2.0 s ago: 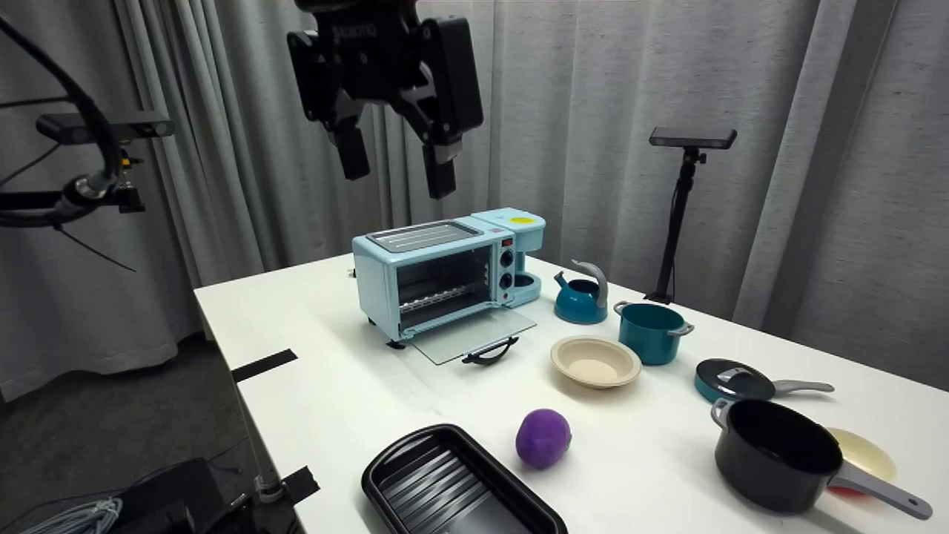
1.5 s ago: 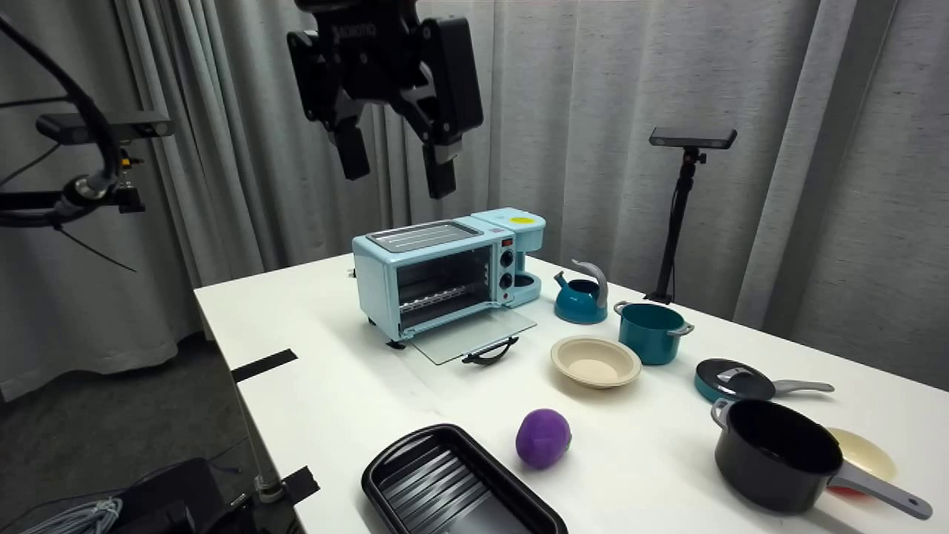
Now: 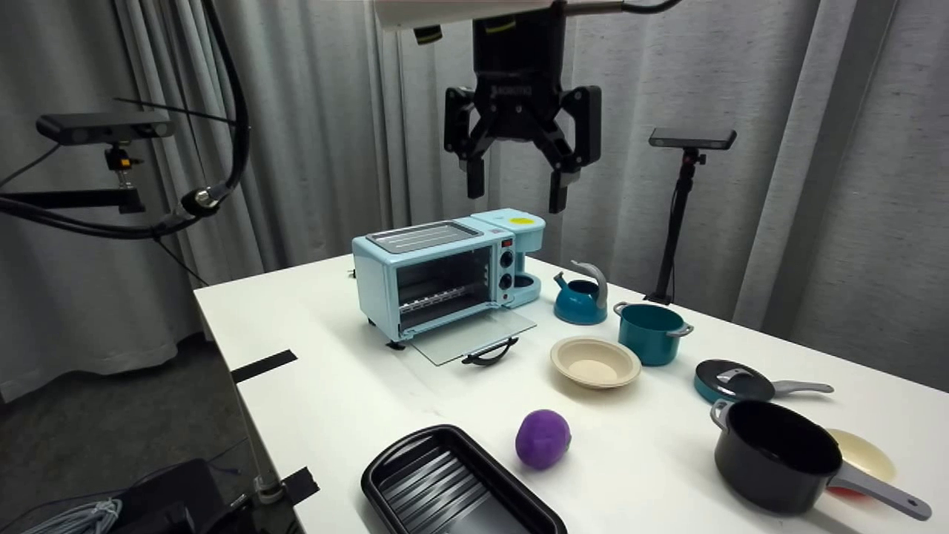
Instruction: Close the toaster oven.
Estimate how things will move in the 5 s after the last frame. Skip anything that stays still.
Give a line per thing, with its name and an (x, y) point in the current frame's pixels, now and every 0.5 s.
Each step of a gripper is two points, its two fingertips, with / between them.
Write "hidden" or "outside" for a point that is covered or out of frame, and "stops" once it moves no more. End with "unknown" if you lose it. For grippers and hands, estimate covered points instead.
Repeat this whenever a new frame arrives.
gripper: (558, 210)/(482, 197) (553, 225)/(479, 212) (532, 268)/(472, 248) (517, 317)/(466, 293) (519, 343)/(472, 320) (523, 342)/(477, 319) (513, 350)/(469, 326) (514, 376)/(472, 354) (532, 385)/(491, 364) (536, 391)/(497, 370) (541, 388)/(503, 365)

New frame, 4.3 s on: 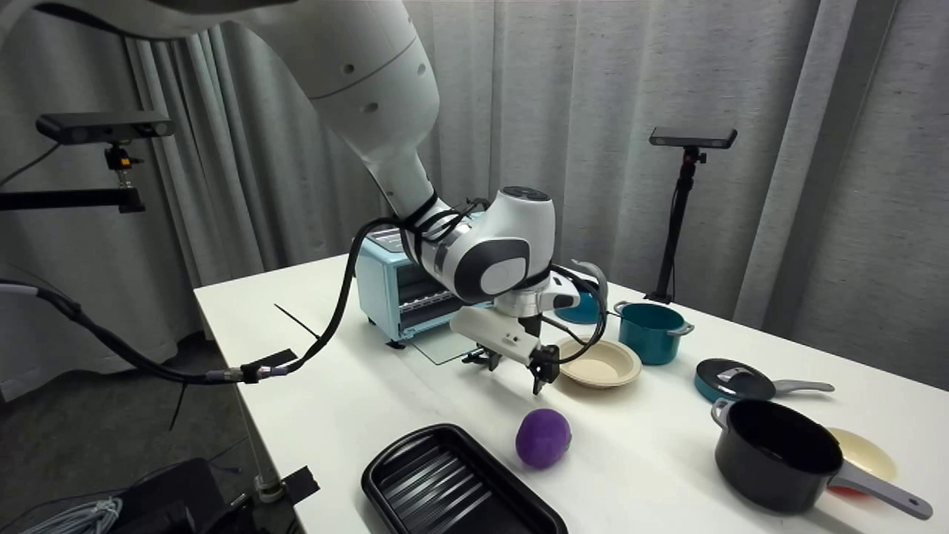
glass toaster oven door with black handle: (472, 335) (472, 335) (472, 335) (472, 335) (472, 334) (472, 331) (470, 322) (470, 317) (467, 308) (464, 303) (458, 294)
gripper: (535, 390)/(494, 369) (539, 390)/(500, 368) (541, 386)/(504, 361) (539, 383)/(503, 358) (539, 381)/(504, 355) (541, 374)/(505, 349) (543, 351)/(507, 328) (542, 337)/(507, 314) (539, 321)/(505, 299) (535, 312)/(501, 290) (525, 297)/(492, 275)

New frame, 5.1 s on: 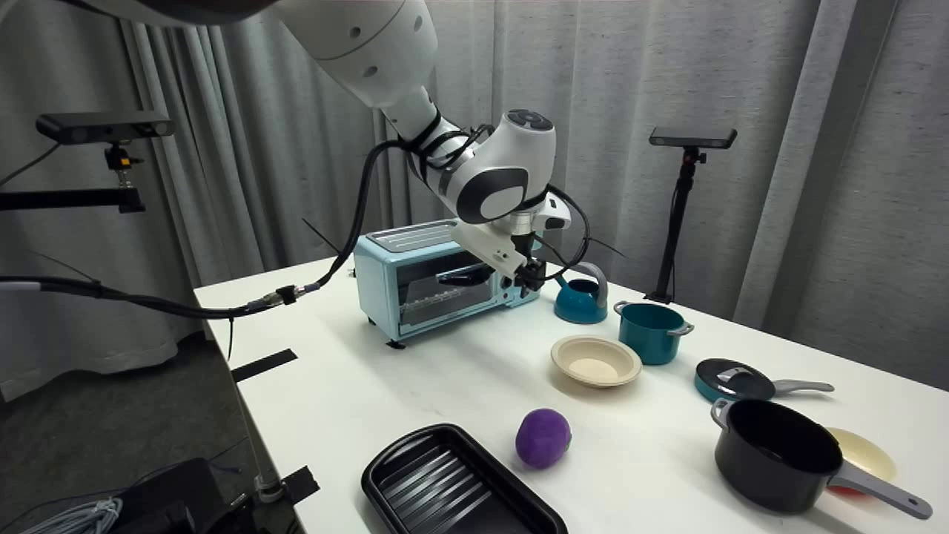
gripper: (523, 295)/(491, 273) (511, 282)/(480, 259) (507, 275)/(476, 253) (512, 264)/(480, 242) (509, 244)/(476, 224) (499, 228)/(463, 209) (479, 237)/(442, 221) stops

